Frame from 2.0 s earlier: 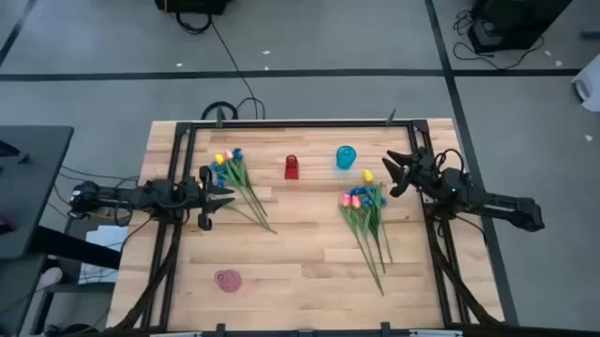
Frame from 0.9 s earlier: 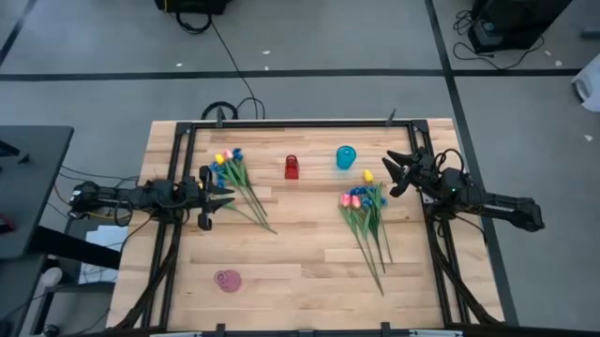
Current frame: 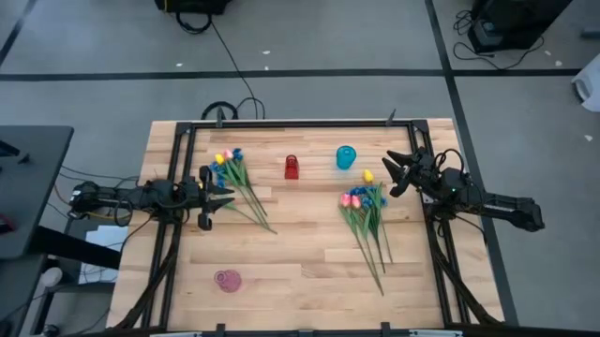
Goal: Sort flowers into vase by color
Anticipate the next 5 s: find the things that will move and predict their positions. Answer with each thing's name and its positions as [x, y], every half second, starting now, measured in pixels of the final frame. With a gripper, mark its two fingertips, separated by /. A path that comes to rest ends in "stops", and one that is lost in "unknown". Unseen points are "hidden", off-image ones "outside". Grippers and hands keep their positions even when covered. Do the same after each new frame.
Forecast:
robot's left gripper: [234, 192]/[234, 199] [234, 192]/[234, 199] [234, 192]/[234, 199] [232, 190]/[232, 196] [219, 178]/[218, 184] [218, 174]/[217, 181] [217, 162]/[218, 167] [225, 163]/[227, 167] [232, 170]/[236, 174] [236, 189]/[241, 190] [241, 189]/[249, 191]
robot's right gripper: [382, 159]/[387, 152] [382, 159]/[387, 152] [382, 159]/[387, 152] [382, 159]/[387, 152] [382, 159]/[387, 152] [388, 153]/[392, 146] [387, 155]/[390, 148] [378, 157]/[382, 150] [372, 135]/[378, 126] [346, 136]/[352, 127] [345, 139]/[350, 129]

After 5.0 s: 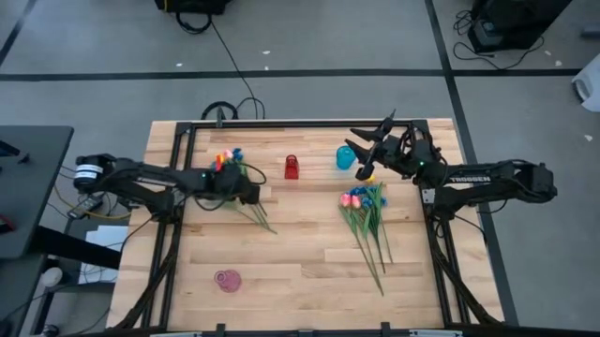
pink tulip: [244, 181] [244, 181] [242, 182] [241, 184] [242, 180] [246, 172] [251, 165] [262, 160] [277, 156] stops
yellow tulip: [233, 208] [233, 208] [228, 211] [220, 215] [216, 215] [213, 214] stops
robot's left gripper: [241, 189]/[249, 191] [240, 182]/[248, 183] [240, 181]/[249, 183] [243, 179]/[244, 180] [244, 175]/[245, 175] [250, 163]/[250, 164] [257, 167]/[257, 168] [259, 159]/[260, 160] [277, 160]/[277, 161] stops
robot's right gripper: [345, 139]/[350, 129] [345, 138]/[350, 128] [346, 138]/[350, 128] [346, 137]/[351, 127] [348, 134]/[353, 124] [338, 142]/[342, 134] [335, 145]/[339, 136] [335, 145]/[339, 136] [335, 147]/[338, 137] [335, 151]/[338, 141] [339, 152]/[342, 143]

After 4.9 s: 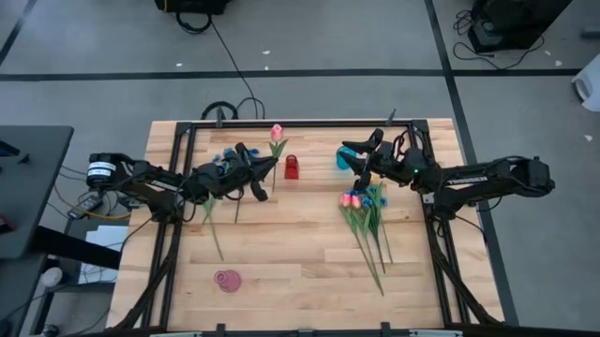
pink tulip: [276, 154] [272, 154] [278, 142] [283, 138] [288, 133] [293, 131] [299, 141] [307, 154] [304, 158] stops
robot's left gripper: [277, 157]/[277, 158] [274, 155]/[274, 156] [280, 143]/[281, 144] [287, 132]/[288, 133] [287, 129]/[288, 130] [293, 136]/[294, 137] [297, 143]/[298, 145] [288, 139]/[294, 149] [273, 145]/[278, 152] [260, 157]/[266, 162] [237, 184]/[244, 189]

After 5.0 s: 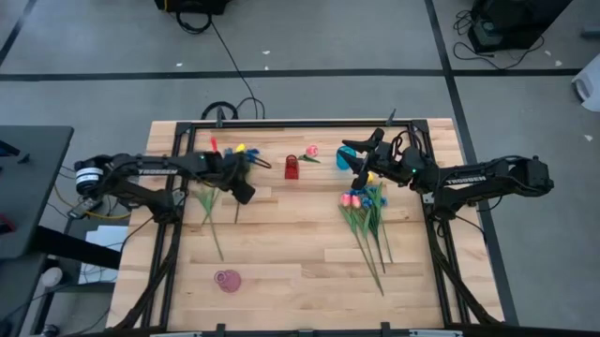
yellow tulip: [238, 181] [241, 179] [246, 173] [250, 157] [263, 180] stops
blue flower bunch: [237, 174] [242, 172] [253, 167] [256, 151] [248, 160] [253, 176] [238, 207] [224, 235] [219, 255] [229, 277] [232, 276]
robot's left gripper: [237, 184]/[244, 189] [237, 186]/[244, 192] [238, 187]/[238, 188] [242, 157]/[242, 158] [225, 183]/[225, 184] [240, 198]/[239, 199] [225, 240]/[224, 241] [216, 249]/[215, 250] [211, 267]/[209, 268] [219, 282]/[217, 283] [221, 278]/[220, 279]
robot's right gripper: [338, 151]/[342, 142] [338, 151]/[342, 141] [338, 151]/[342, 141] [338, 151]/[342, 141] [338, 150]/[342, 141] [338, 151]/[342, 141] [336, 158]/[339, 149] [334, 178]/[336, 169] stops

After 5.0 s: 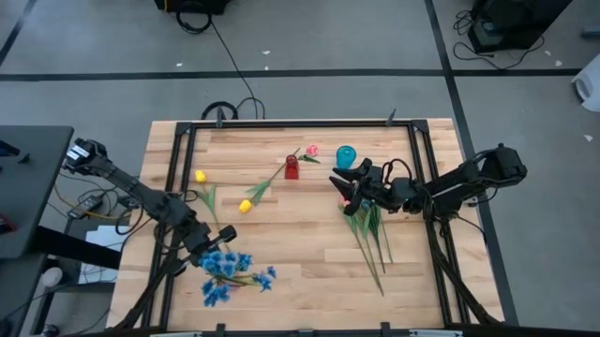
blue flower bunch: [232, 276] [236, 262] [243, 242] [251, 218] [259, 196] [264, 190] [255, 216] [249, 226] stops
pink glass vase: [229, 279] [233, 270] [241, 255] [249, 238] [257, 225] stops
robot's left gripper: [221, 278]/[220, 279] [230, 264]/[229, 265] [239, 249]/[239, 250] [248, 229]/[248, 230] [259, 213]/[258, 214] [260, 208]/[260, 216] [254, 209]/[253, 218] [245, 199]/[244, 209] stops
robot's right gripper: [330, 178]/[333, 170] [330, 178]/[333, 170] [330, 178]/[333, 170] [330, 178]/[333, 169] [330, 178]/[333, 169] [330, 178]/[333, 170] [329, 178]/[333, 170] [327, 189]/[333, 182] [348, 207]/[355, 201] [360, 225]/[366, 220] [360, 225]/[364, 222]

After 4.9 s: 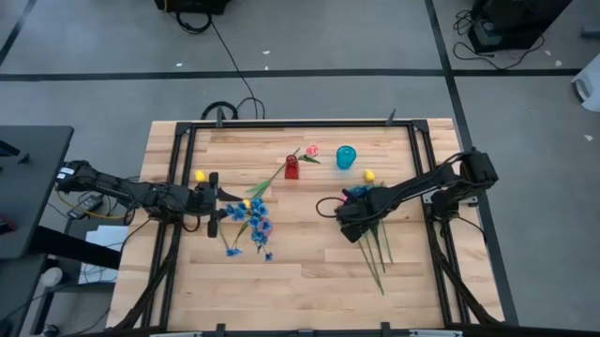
pink tulip: [365, 236] [371, 235] [360, 214] [330, 201] [306, 183] [321, 165] [325, 125] [310, 110] [300, 111] [294, 118] [290, 131]
robot's right gripper: [361, 226]/[366, 221] [360, 223]/[360, 223] [351, 202]/[352, 201] [328, 185]/[329, 184] [303, 183]/[304, 181] [320, 166]/[320, 165] [327, 123]/[328, 122] [308, 105]/[308, 104] [299, 107]/[299, 106] [293, 113]/[293, 112] [287, 130]/[287, 129]

